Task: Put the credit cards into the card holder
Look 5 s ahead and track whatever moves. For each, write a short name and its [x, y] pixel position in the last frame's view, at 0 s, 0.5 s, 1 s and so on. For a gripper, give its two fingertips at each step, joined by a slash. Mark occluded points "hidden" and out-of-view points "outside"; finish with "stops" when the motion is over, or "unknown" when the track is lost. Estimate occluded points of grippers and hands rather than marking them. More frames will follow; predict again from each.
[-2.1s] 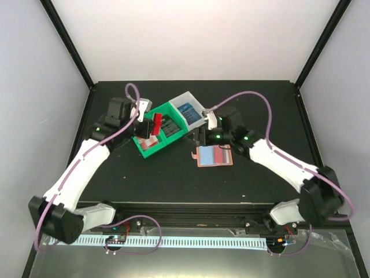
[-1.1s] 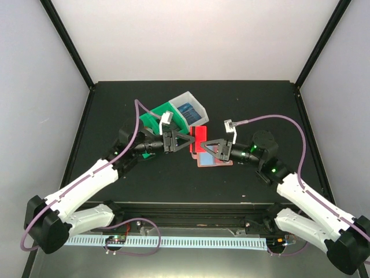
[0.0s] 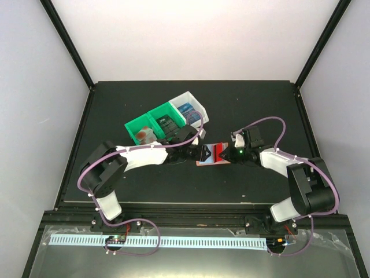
red credit card: [219, 152] [215, 151] [213, 151] [213, 153] [210, 154] [209, 154] [208, 154] [207, 155] stops
robot's left gripper: [202, 152]/[210, 154] [196, 153]/[204, 154] [195, 155]/[200, 156] [195, 155]/[200, 156] [195, 155]/[200, 156] [194, 157]/[199, 158] [194, 158]/[199, 159] [193, 156]/[200, 157] [196, 156]/[201, 157] stops
robot's right gripper: [219, 155]/[219, 155] [215, 153]/[215, 153] [214, 154]/[214, 154] [211, 157]/[211, 157] [207, 157]/[207, 157] [207, 157]/[207, 157] [205, 157]/[205, 158] [207, 154]/[213, 157] [208, 154]/[210, 155] stops

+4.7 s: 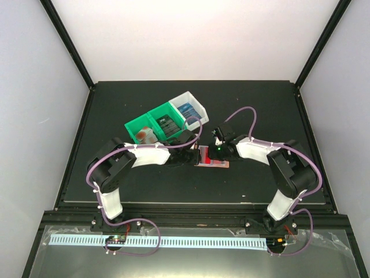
robot's left gripper: [196, 158]/[201, 159] [195, 158]/[202, 159] [190, 131]/[203, 138] [171, 114]/[180, 121] [165, 113]/[173, 120] [163, 116]/[169, 122] [161, 114]/[166, 121] [160, 114]/[165, 119] [160, 113]/[165, 119] [161, 114]/[167, 121] [160, 116]/[164, 121]
robot's right gripper: [208, 155]/[211, 155] [207, 154]/[210, 155] [217, 142]/[223, 144] [218, 145]/[224, 147] [204, 132]/[215, 136] [194, 117]/[204, 125] [191, 113]/[200, 122] [191, 116]/[200, 124] stops

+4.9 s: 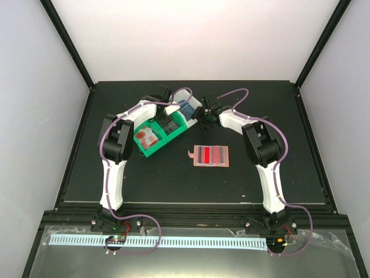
black credit card: [167, 123] [166, 123] [166, 123] [165, 122] [165, 121] [164, 119] [164, 120] [165, 123] [166, 129] [169, 143] [171, 153]
green and white three-compartment card bin: [165, 122] [165, 122] [164, 122] [164, 121] [163, 119] [162, 118] [162, 119] [163, 122] [165, 129] [167, 143] [168, 153]
robot's left gripper: [160, 116]/[164, 121] [158, 114]/[162, 119] [159, 115]/[164, 121] [160, 115]/[163, 119] [159, 114]/[162, 118] [158, 110]/[161, 114] [155, 106]/[158, 110] [158, 110]/[163, 116] [158, 109]/[164, 117] [158, 121]/[167, 128] [161, 129]/[173, 133]
robot's right gripper: [192, 117]/[200, 124] [192, 117]/[200, 124] [192, 117]/[200, 124] [192, 117]/[200, 124] [191, 117]/[200, 124] [191, 117]/[199, 124] [191, 118]/[199, 124] [190, 118]/[198, 124] [191, 118]/[195, 121] [193, 132]/[198, 134] [193, 137]/[200, 141]

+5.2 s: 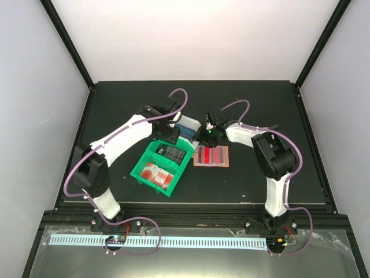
robot's left gripper: [165, 135]/[176, 139] [165, 148]/[174, 151] [163, 147]/[170, 151] [161, 146]/[169, 151] [162, 146]/[167, 149] [157, 143]/[163, 146] [159, 142]/[169, 147] [161, 141]/[169, 147] [160, 140]/[167, 145] stops

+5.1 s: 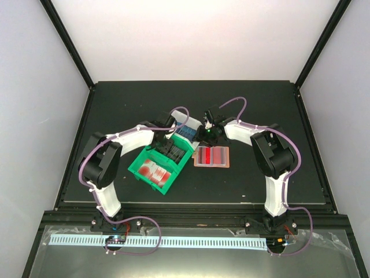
black credit card: [171, 152] [171, 152] [171, 152] [171, 152] [171, 152] [171, 152] [170, 151] [169, 150] [169, 149] [164, 152] [162, 147]
green and white three-compartment card bin: [167, 151] [167, 151] [167, 151] [167, 151] [167, 150] [166, 150] [166, 149] [165, 149] [165, 149] [161, 152] [155, 153]
robot's left gripper: [160, 142]/[167, 146] [161, 142]/[169, 147] [162, 142]/[169, 147] [164, 144]/[168, 146] [160, 141]/[164, 144] [158, 143]/[163, 145] [158, 143]/[162, 144] [155, 141]/[157, 142] [154, 141]/[154, 141] [150, 136]/[150, 136] [155, 140]/[155, 140]
robot's right gripper: [194, 140]/[200, 143] [194, 140]/[200, 143] [194, 140]/[200, 143] [194, 140]/[200, 142] [193, 139]/[200, 142] [193, 139]/[199, 142] [192, 139]/[199, 142] [192, 139]/[198, 142] [192, 138]/[198, 141] [189, 139]/[194, 143] [177, 131]/[185, 138]

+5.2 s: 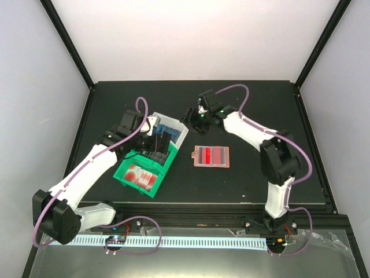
black credit card: [162, 142] [183, 143] [205, 148] [207, 150] [208, 153] [209, 154] [210, 155] [212, 156] [214, 156] [214, 155] hidden
robot's left gripper: [165, 142]/[165, 142] [189, 143]/[189, 143] [206, 148]/[206, 148] [208, 148]/[208, 148] [209, 153]/[209, 153] [210, 154]/[210, 154] [212, 155]/[212, 155] [213, 156]/[213, 156] [216, 159]/[217, 158] [217, 161]/[221, 159] [210, 163]/[217, 161]
robot's right gripper: [181, 120]/[192, 128] [222, 134]/[235, 140] [225, 147]/[238, 150] [221, 155]/[232, 156] [223, 160]/[232, 161] [224, 160]/[232, 161] [224, 160]/[232, 161] [224, 160]/[232, 161] [224, 160]/[231, 161] [222, 160]/[230, 160] [220, 159]/[227, 160]

